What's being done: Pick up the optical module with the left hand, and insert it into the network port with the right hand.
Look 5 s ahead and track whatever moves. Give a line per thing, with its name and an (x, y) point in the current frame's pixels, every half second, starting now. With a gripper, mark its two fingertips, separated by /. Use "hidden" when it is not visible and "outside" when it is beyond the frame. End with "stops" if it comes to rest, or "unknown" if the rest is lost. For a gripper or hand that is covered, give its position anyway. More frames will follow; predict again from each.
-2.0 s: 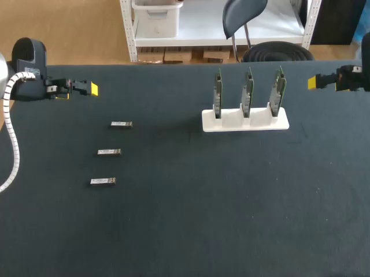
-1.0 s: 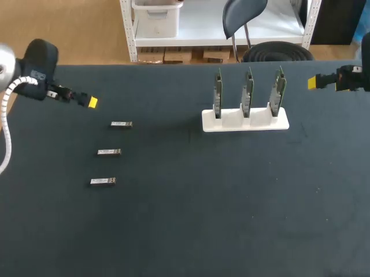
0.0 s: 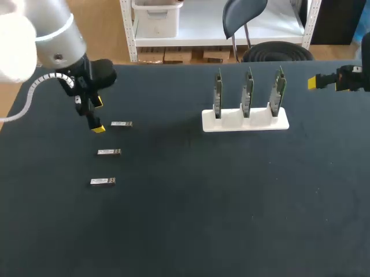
silver optical module: (121, 125) (121, 125) (121, 125) (121, 125) (122, 123) (119, 97) (119, 51) (130, 28) (152, 27) (182, 30) (208, 32)
robot's left gripper: (99, 107)/(101, 130) (106, 109)/(109, 132) (112, 112)/(111, 135) (115, 114)/(114, 136) (114, 123)/(114, 130) (111, 106)/(113, 109) (111, 56)/(114, 58) (121, 33)/(123, 34) (149, 37)/(150, 39) (180, 38)/(181, 41) (208, 44)/(208, 46)

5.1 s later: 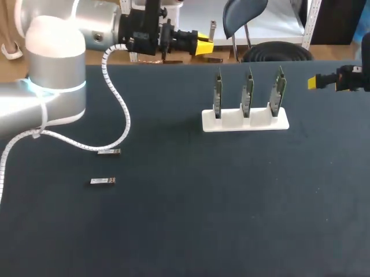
silver optical module: (212, 32) (222, 39) (225, 44) (223, 48) (222, 51) stops
robot's left gripper: (212, 44)/(212, 47) (224, 49)/(224, 52) (224, 54)/(225, 56) (223, 57)/(223, 60) (221, 60)/(222, 63) stops
robot's right gripper: (311, 86)/(336, 88) (311, 86)/(336, 88) (311, 86)/(336, 88) (311, 86)/(336, 88) (311, 86)/(336, 88) (311, 85)/(336, 87) (311, 63)/(333, 53) (283, 59)/(293, 41) (264, 61)/(262, 40) (249, 58)/(241, 41) (239, 54)/(232, 38)

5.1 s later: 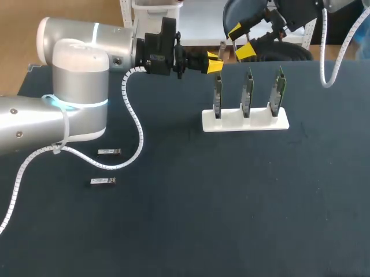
silver optical module: (221, 53) (221, 53) (221, 53) (221, 53) (221, 54) (221, 54) (222, 55) (223, 56) (224, 57) (221, 63) (219, 66)
robot's left gripper: (221, 62)/(222, 65) (221, 62)/(222, 65) (221, 62)/(222, 65) (221, 62)/(222, 65) (221, 62)/(221, 64) (214, 58)/(218, 75) (202, 71)/(206, 91) (205, 74)/(208, 94) stops
robot's right gripper: (237, 54)/(230, 38) (228, 56)/(222, 39) (223, 55)/(217, 39) (221, 52)/(218, 42) (220, 48)/(220, 45) (221, 48)/(220, 45) (222, 48)/(221, 46) (224, 49)/(223, 47) (223, 50)/(223, 48) (220, 58)/(219, 56) (217, 61)/(216, 59)

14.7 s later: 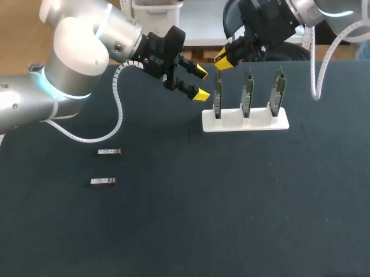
silver optical module: (219, 72) (219, 75) (219, 79) stops
robot's right gripper: (218, 65)/(217, 62) (218, 68)/(218, 64) (223, 71)/(220, 54) (227, 68)/(224, 56) (222, 66)/(222, 66) (216, 69)/(216, 68) (216, 72)/(216, 71) (216, 72)/(216, 72) (218, 61)/(218, 61) (240, 59)/(240, 59) (257, 63)/(257, 63)

